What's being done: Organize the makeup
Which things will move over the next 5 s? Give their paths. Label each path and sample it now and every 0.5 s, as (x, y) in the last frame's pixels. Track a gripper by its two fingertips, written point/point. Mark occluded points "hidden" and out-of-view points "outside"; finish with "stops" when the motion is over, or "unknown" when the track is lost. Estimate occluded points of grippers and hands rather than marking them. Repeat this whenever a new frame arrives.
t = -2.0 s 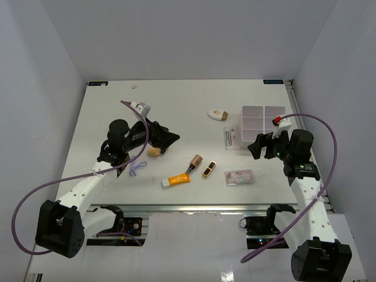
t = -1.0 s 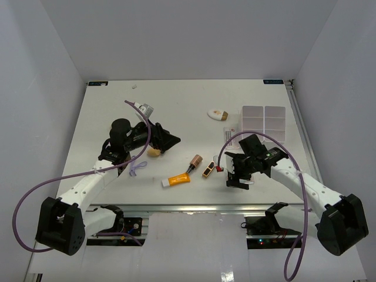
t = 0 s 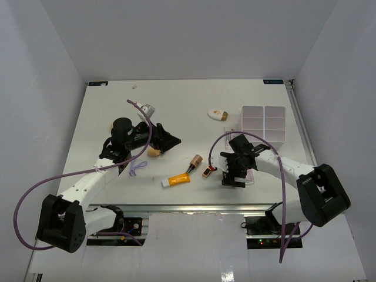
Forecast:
clear case with pink contents: (240, 177) (241, 176) (243, 167) (242, 165) (243, 164) (241, 163) (239, 161) (239, 155) (248, 129) (249, 118) (251, 114)
robot's left gripper: (170, 134)/(180, 140) (177, 136)/(185, 142) (205, 162)/(211, 162) (226, 157)/(232, 157) (229, 157)/(235, 158) (234, 161)/(239, 162) (236, 162)/(238, 162) (229, 154)/(231, 155) (239, 125)/(240, 127) (246, 114)/(247, 117) (246, 103)/(246, 105)
robot's right gripper: (232, 185)/(231, 167) (232, 183)/(231, 170) (234, 170)/(236, 156) (234, 169)/(237, 155) (235, 169)/(238, 155) (234, 168)/(237, 154) (234, 167)/(239, 152) (241, 166)/(250, 147) (257, 157)/(269, 144) (255, 157)/(267, 144) (255, 159)/(266, 146)

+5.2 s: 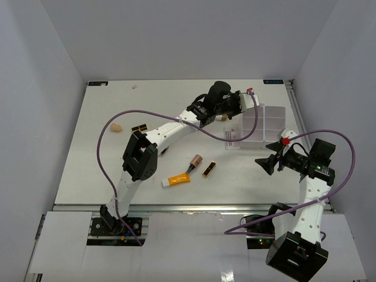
robot's left gripper: (245, 105)/(246, 108) (245, 109)/(245, 112) (244, 111)/(245, 114) (244, 108)/(246, 116) (213, 99)/(223, 112) (161, 133)/(176, 143) (153, 138)/(169, 146) stops
robot's right gripper: (255, 159)/(266, 146) (255, 160)/(265, 146) (255, 160)/(265, 146) (255, 160)/(266, 147) (248, 163)/(258, 150) (215, 152)/(226, 140) (215, 143)/(232, 137) (221, 142)/(238, 137) (225, 142)/(241, 138) (223, 142)/(240, 139) (222, 142)/(239, 141)

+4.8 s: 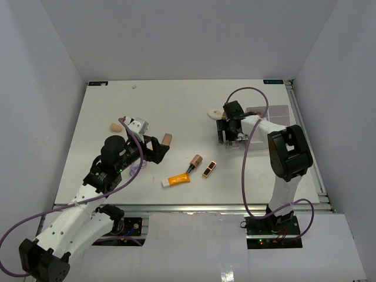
clear false eyelash case: (233, 138) (232, 139) (231, 142) (223, 139) (221, 141) (222, 141) (221, 143) (216, 145) (204, 157) (199, 165) (200, 166)
robot's left gripper: (153, 138)/(169, 146) (156, 140)/(172, 149) (166, 144)/(178, 153) (185, 150)/(193, 153) (208, 142)/(216, 144) (214, 139)/(221, 140) (221, 139)/(222, 139) (214, 144)/(215, 145) (201, 161)/(201, 164) (201, 165)/(201, 168) (201, 166)/(202, 169)
robot's right gripper: (223, 142)/(239, 140) (222, 143)/(238, 141) (224, 146)/(237, 144) (222, 145)/(232, 138) (222, 152)/(230, 142) (221, 151)/(229, 141) (221, 150)/(229, 140) (223, 162)/(229, 143) (220, 168)/(216, 149) (210, 169)/(207, 155) (205, 168)/(203, 157)

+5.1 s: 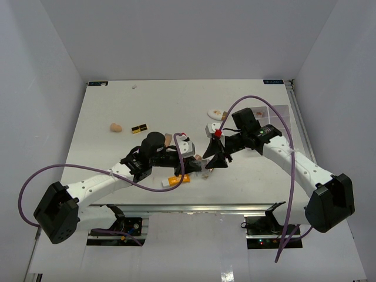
clear false eyelash case: (200, 166) (201, 166) (204, 163) (237, 138) (264, 112) (262, 109) (260, 110) (258, 111) hidden hidden hidden
robot's left gripper: (201, 166)/(202, 169) (201, 164)/(202, 168) (196, 154)/(201, 171) (176, 131)/(190, 147) (176, 133)/(190, 149) (177, 133)/(190, 149) (177, 134)/(191, 150) (177, 134)/(191, 150) (177, 134)/(191, 150) (177, 134)/(191, 150) (173, 133)/(188, 146)
robot's right gripper: (205, 167)/(203, 157) (203, 163)/(203, 161) (204, 162)/(203, 160) (236, 137)/(237, 134) (265, 113)/(266, 110) (264, 106)/(265, 104) (261, 111)/(262, 108) (258, 108)/(258, 106) (257, 113)/(259, 102) (244, 116)/(248, 103) (215, 136)/(219, 126)

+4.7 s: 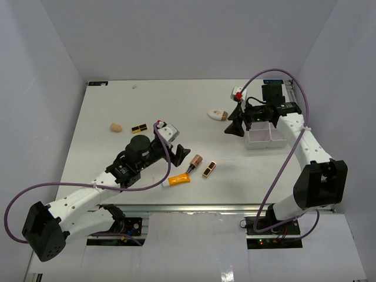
tan teardrop makeup sponge: hidden hidden (154, 152) (154, 152) (154, 151) (155, 149) (158, 142) (188, 145) (210, 147) (215, 148) (217, 149)
robot's left gripper: (176, 135)/(190, 149) (170, 133)/(186, 143) (155, 130)/(163, 130) (144, 148)/(151, 143) (146, 151)/(152, 147) (150, 149)/(153, 146) (151, 141)/(151, 141) (190, 141)/(190, 141) (209, 141)/(209, 141) (215, 143)/(215, 143) (212, 141)/(220, 140)
robot's right gripper: (225, 131)/(229, 119) (212, 140)/(217, 131) (219, 149)/(222, 139) (221, 150)/(224, 140) (222, 150)/(225, 140) (222, 150)/(225, 140) (223, 149)/(226, 140) (218, 159)/(217, 149) (215, 153)/(217, 144) (215, 149)/(217, 145) (217, 149)/(217, 148)

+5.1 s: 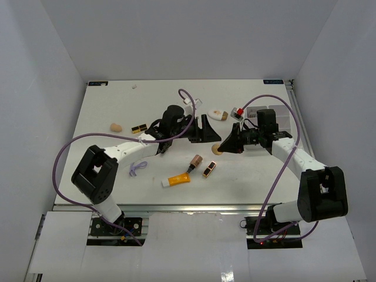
tan teardrop makeup sponge: (217, 149) (245, 131) (260, 127) hidden (257, 127) hidden hidden hidden hidden hidden hidden
peach gourd-shaped makeup sponge: (116, 127) (116, 127) (116, 127) (116, 127) (116, 127) (116, 127) (116, 127) (116, 127) (167, 132) (213, 140) (224, 144)
robot's left gripper: (211, 139)/(220, 138) (164, 114)/(181, 117) (148, 122)/(167, 125) (148, 122)/(167, 125) (148, 122)/(167, 125) (132, 128)/(138, 126) (114, 132)/(119, 126) (114, 128)/(115, 127) (161, 118)/(162, 118) (212, 140)/(213, 141) (224, 144)/(224, 145)
robot's right gripper: (218, 148)/(218, 148) (245, 130)/(246, 130) (262, 127)/(263, 127) (257, 124)/(263, 125) (254, 120)/(266, 121) (233, 139)/(239, 130) (231, 142)/(236, 133) (233, 142)/(238, 132) (231, 145)/(235, 135) (228, 150)/(229, 141) (229, 148)/(229, 139)

